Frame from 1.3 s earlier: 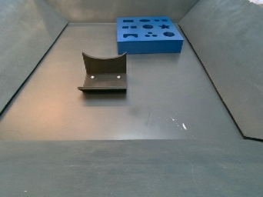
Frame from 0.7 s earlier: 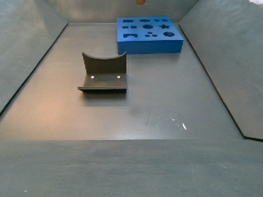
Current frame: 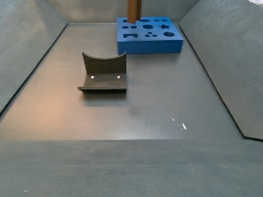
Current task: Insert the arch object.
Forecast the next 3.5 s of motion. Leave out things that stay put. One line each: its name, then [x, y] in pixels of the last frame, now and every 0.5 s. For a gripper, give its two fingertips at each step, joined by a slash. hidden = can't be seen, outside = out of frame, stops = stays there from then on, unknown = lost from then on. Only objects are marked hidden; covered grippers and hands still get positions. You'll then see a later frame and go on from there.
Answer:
brown arch peg: [134, 10] [138, 13] [139, 14] [138, 16] [134, 18] [132, 19] [130, 20] [129, 21]
robot gripper: outside outside outside [133, 1]/[143, 0] [128, 2]/[138, 0] [126, 8]/[136, 5] [125, 14]/[134, 11] [123, 20]/[133, 16]

